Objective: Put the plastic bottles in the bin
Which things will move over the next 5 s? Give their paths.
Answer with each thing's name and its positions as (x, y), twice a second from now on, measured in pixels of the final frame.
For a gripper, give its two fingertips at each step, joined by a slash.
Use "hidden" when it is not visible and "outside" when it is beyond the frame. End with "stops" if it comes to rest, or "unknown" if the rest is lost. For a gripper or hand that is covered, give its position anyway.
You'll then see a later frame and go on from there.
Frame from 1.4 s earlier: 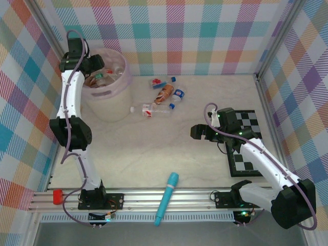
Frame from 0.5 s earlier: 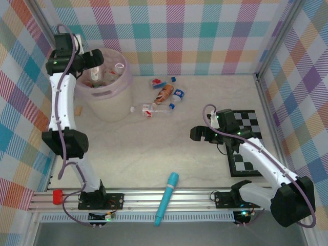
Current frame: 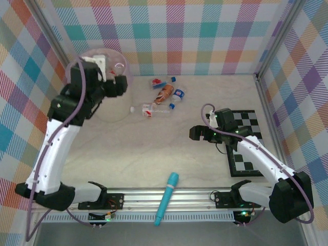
clear bottle with red and white label: (152, 110) (152, 110) (152, 110) (152, 110) (155, 109) (163, 99) (141, 63) (98, 49) (98, 57) (100, 61) (100, 65)
robot's left gripper: (101, 79)/(121, 79) (134, 118)/(149, 112) (148, 120)/(156, 107) (149, 115)/(154, 102) (154, 114)/(157, 106) (168, 103)/(177, 98) (145, 65)/(156, 63) (90, 55)/(98, 51) (94, 58)/(102, 56) (97, 70)/(108, 70) (94, 69)/(111, 68)

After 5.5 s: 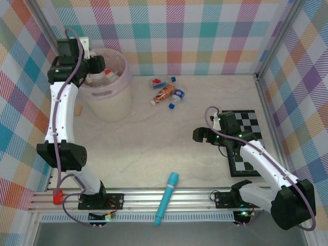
Pepsi bottle with blue label: (178, 96) (178, 96) (178, 96) (178, 96) (178, 96) (180, 97) (176, 104) (168, 114) (163, 118) (164, 111) (131, 70)
robot's left gripper: (89, 63)/(101, 62) (94, 74)/(104, 73) (81, 63)/(99, 61) (119, 103)/(135, 103) (134, 126)/(146, 122) (135, 124)/(146, 120) (140, 121)/(152, 114) (153, 119)/(163, 111) (160, 116)/(166, 110) (162, 111)/(167, 107) (126, 66)/(131, 61)
robot's right gripper: (195, 135)/(210, 138) (195, 135)/(210, 137) (191, 127)/(206, 130) (179, 106)/(193, 113) (170, 96)/(182, 102) (172, 98)/(182, 103) (178, 106)/(186, 108) (163, 127)/(168, 124) (161, 127)/(165, 124) (159, 126)/(166, 121) (172, 118)/(184, 110)

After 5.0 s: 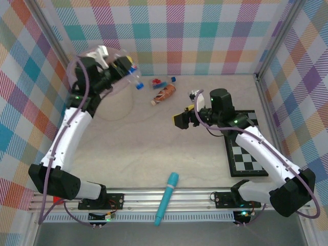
Pepsi bottle with blue label: (131, 70) (91, 53) (99, 67) (104, 71) (107, 73) (108, 74) (109, 73) hidden (110, 72) stops
robot's left gripper: (124, 65)/(130, 60) (84, 51)/(91, 45) (96, 59)/(104, 56) (102, 66)/(114, 63) (98, 60)/(110, 57) (103, 70)/(111, 68) (93, 62)/(109, 59) (124, 70)/(142, 75) (151, 86)/(167, 92) (159, 92)/(172, 97) (154, 91)/(168, 93)
robot's right gripper: (172, 118)/(184, 111) (177, 132)/(190, 127) (179, 132)/(192, 127) (179, 132)/(193, 128) (180, 132)/(194, 128) (180, 132)/(195, 128) (176, 117)/(193, 116) (179, 120)/(196, 120) (191, 127)/(207, 129) (193, 129)/(210, 129) (193, 132)/(210, 132)

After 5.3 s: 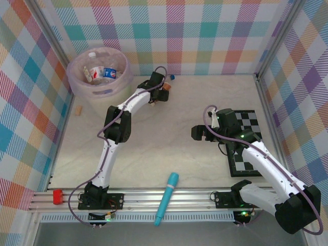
orange-brown bottle: (162, 93) (161, 91) (161, 64) (119, 47) (80, 52) (84, 66) (86, 73) stops
robot's left gripper: (155, 95)/(165, 96) (156, 94)/(164, 96) (160, 66)/(169, 68) (111, 51)/(120, 49) (79, 58)/(87, 52) (80, 71)/(90, 65) (77, 67)/(89, 62) (83, 71)/(90, 67) (67, 58)/(80, 51) (132, 74)/(148, 73) (162, 88)/(173, 82)
robot's right gripper: (193, 132)/(210, 132) (192, 134)/(209, 133) (191, 134)/(207, 134) (190, 135)/(206, 134) (190, 135)/(206, 134) (190, 135)/(206, 134) (189, 135)/(205, 135) (189, 135)/(205, 135) (187, 131)/(204, 131) (186, 128)/(202, 128) (189, 129)/(206, 130)

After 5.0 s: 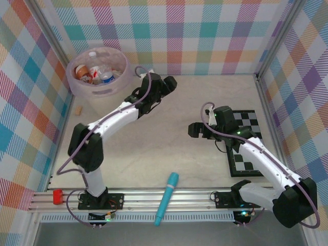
Pepsi bottle with blue label: (106, 76) (106, 76) (106, 76) (106, 76) (105, 77) (102, 80) (98, 83) (95, 86) stops
orange-brown bottle: (85, 75) (85, 75) (85, 75) (85, 75) (84, 76) (82, 77) (80, 79) stops
white bin with pink liner: (102, 84) (102, 84) (102, 84) (102, 84) (102, 84) (100, 86) (97, 87) stops
robot's left gripper: (162, 88)/(172, 81) (155, 95)/(161, 84) (156, 87)/(159, 76) (156, 86)/(158, 75) (155, 85)/(156, 79) (156, 104)/(159, 97) (159, 90)/(163, 79) (158, 92)/(163, 81) (158, 90)/(161, 83) (156, 90)/(160, 85) (151, 85)/(163, 75)
robot's right gripper: (190, 130)/(206, 130) (193, 135)/(210, 136) (197, 137)/(214, 138) (199, 139)/(216, 140) (200, 140)/(218, 141) (198, 140)/(216, 141) (199, 139)/(216, 141) (201, 140)/(218, 141) stops

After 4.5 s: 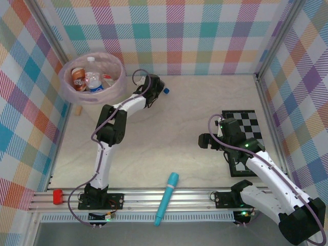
small square bottle with red flower label: (157, 85) (158, 84) (158, 83) (156, 82) (153, 83) (151, 88) (136, 78) (120, 68) (107, 62) (106, 67) (106, 69)
robot's left gripper: (156, 90)/(160, 85) (151, 85)/(163, 75) (150, 88)/(163, 79) (150, 90)/(162, 80) (151, 88)/(158, 82) (149, 93)/(157, 88) (176, 84)/(184, 82) (129, 56)/(141, 55) (103, 64)/(114, 62) (98, 67)/(109, 66) (96, 68)/(115, 66)
robot's right gripper: (201, 140)/(219, 141) (201, 140)/(219, 140) (202, 140)/(220, 141) (203, 140)/(221, 140) (203, 141)/(221, 141) (201, 140)/(219, 141) (200, 138)/(218, 139) (197, 137)/(215, 137) stops

